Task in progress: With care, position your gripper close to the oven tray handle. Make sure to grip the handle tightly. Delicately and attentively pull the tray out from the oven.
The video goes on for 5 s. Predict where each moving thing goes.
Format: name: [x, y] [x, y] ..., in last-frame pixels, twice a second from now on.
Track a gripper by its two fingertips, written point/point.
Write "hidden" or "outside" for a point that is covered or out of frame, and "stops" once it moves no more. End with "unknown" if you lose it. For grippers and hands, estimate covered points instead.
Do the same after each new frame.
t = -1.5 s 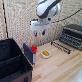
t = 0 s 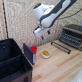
gripper: [49, 34]/[43, 38] [50, 33]/[45, 38] [51, 33]/[47, 39] [53, 33]/[49, 39] [56, 34]/[52, 39] [59, 32]/[56, 38] [63, 33]/[60, 38] [67, 33]/[64, 38] [70, 34]/[67, 39] [72, 35]/[69, 40] [72, 36]/[69, 40]

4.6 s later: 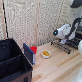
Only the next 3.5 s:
dark metal oven tray: [76, 36] [76, 36] [76, 36] [76, 36] [75, 36] [74, 36] [73, 37] [73, 37]
gripper: [72, 35]/[69, 41] [72, 36]/[70, 40] [72, 36]/[71, 37] [72, 36]/[71, 37] [71, 36]/[71, 37] [69, 37]/[68, 38] [68, 37]/[67, 38] [67, 37]/[66, 39]

